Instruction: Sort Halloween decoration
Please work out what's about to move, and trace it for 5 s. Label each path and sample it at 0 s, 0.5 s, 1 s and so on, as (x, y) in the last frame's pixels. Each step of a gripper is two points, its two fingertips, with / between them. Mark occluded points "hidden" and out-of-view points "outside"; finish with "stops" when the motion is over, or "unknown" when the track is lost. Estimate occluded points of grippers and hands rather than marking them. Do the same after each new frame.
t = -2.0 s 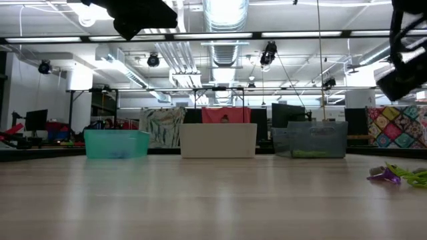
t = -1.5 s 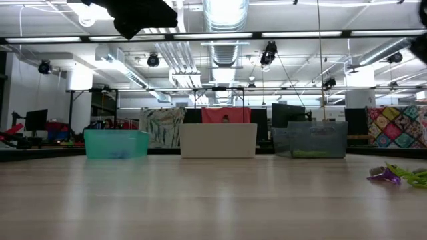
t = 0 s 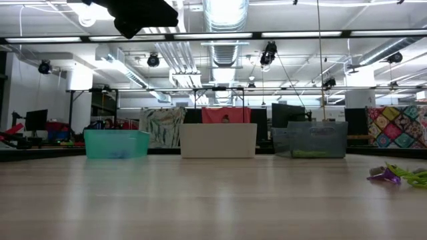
robot's left gripper: (176, 23)/(176, 18) (178, 19)/(178, 14) (178, 19)/(177, 14) (175, 23)/(175, 19) (167, 28)/(166, 23) (167, 28)/(166, 24) (167, 28)/(166, 24) (169, 25)/(169, 20) (170, 22)/(170, 16) (172, 16)/(172, 10) (172, 16)/(172, 10)
robot's right gripper: outside outside (272, 56)/(273, 58) (218, 79)/(219, 80) (224, 126)/(225, 126) (237, 132)/(238, 132) (237, 118)/(239, 118) (260, 65)/(261, 67) (323, 54)/(321, 59) outside outside

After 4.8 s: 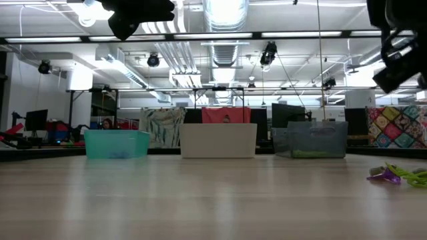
purple spider ring: hidden hidden hidden hidden hidden (421, 163) (397, 151) (356, 131) (332, 119) hidden (137, 97)
robot's left gripper: (172, 16)/(172, 10) (172, 16)/(172, 9) (174, 18)/(174, 12) (182, 34)/(182, 28) (183, 29)/(184, 24) (183, 29)/(184, 24) (183, 30)/(184, 24) (183, 27)/(183, 21) outside outside outside
robot's right gripper: outside outside outside outside outside outside/(426, 154) outside/(426, 157) (415, 148)/(415, 148) (256, 82)/(256, 82) (161, 59)/(161, 59) (142, 94)/(142, 94)

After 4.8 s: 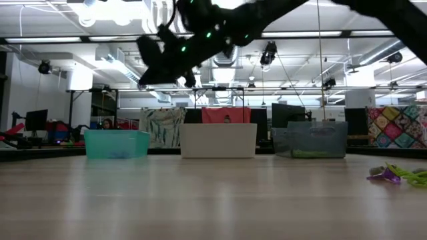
purple spider ring: (140, 86) (131, 115) (126, 137) (121, 154) stops
robot's left gripper: outside outside outside outside outside outside (34, 39)/(13, 24) outside outside outside outside
robot's right gripper: (146, 81)/(146, 81) (136, 109)/(136, 109) (131, 111)/(135, 112) (133, 91)/(138, 93) (146, 65)/(149, 67) (200, 46)/(201, 49) (247, 9)/(245, 15) (248, 18)/(247, 25) outside/(255, 7) (254, 1)/(252, 9) (255, 4)/(253, 12)

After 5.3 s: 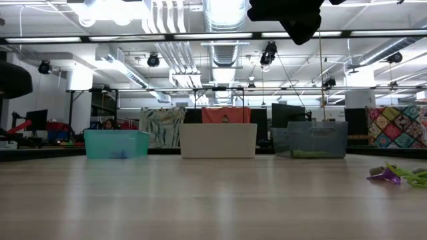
robot's left gripper: outside outside outside outside outside outside outside outside outside outside (42, 112)/(40, 112)
robot's right gripper: (254, 6)/(252, 13) (254, 6)/(252, 13) (254, 6)/(252, 14) (255, 7)/(253, 15) outside/(249, 7) outside/(249, 7) outside/(248, 6) (248, 7)/(247, 13) (249, 9)/(247, 15) (249, 9)/(248, 15) (240, 25)/(239, 30)

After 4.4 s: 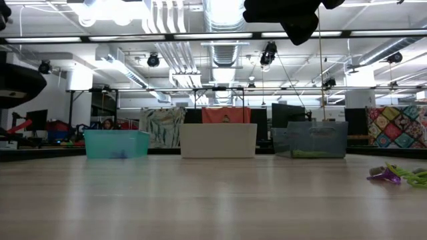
green toy skeleton: hidden hidden (13, 176) (12, 176) (14, 176) (18, 175) (23, 175) (29, 175) (35, 175) (56, 165) hidden
robot's left gripper: outside (31, 123)/(25, 123) (50, 74)/(50, 74) (11, 146)/(11, 146) (6, 182)/(6, 182) (8, 183)/(8, 183) (21, 178)/(21, 178) (30, 184)/(30, 184) (32, 181)/(32, 181) (9, 172)/(9, 172) (29, 116)/(29, 116)
robot's right gripper: (249, 9)/(248, 15) (245, 13)/(244, 19) (219, 48)/(220, 51) (156, 85)/(159, 87) (82, 111)/(88, 113) (63, 117)/(82, 128) (54, 148)/(78, 155) (41, 161)/(67, 167) (52, 166)/(58, 167) (59, 155)/(60, 155) (186, 105)/(186, 105)

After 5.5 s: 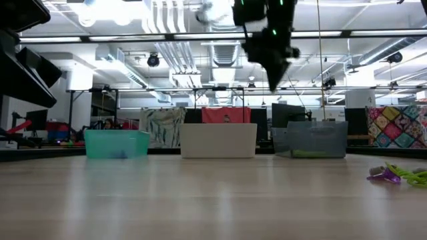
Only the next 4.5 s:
green toy skeleton: hidden (307, 138) (307, 153) stops
small gray toy skull: (377, 171) (377, 171) (377, 171) (377, 171) (377, 171) (377, 171) (377, 171) (377, 171) (370, 171) (368, 171)
robot's left gripper: (52, 104)/(52, 104) (53, 104)/(53, 104) (65, 96)/(65, 96) (87, 66)/(87, 66) (111, 59)/(111, 59) stops
robot's right gripper: (274, 90)/(274, 90) (309, 126)/(310, 126) (306, 124)/(308, 123) (295, 79)/(297, 79) (327, 42)/(325, 46) (364, 90)/(356, 89) (390, 136)/(373, 132) (386, 155)/(370, 150) (390, 182)/(375, 175) (375, 178)/(362, 173)

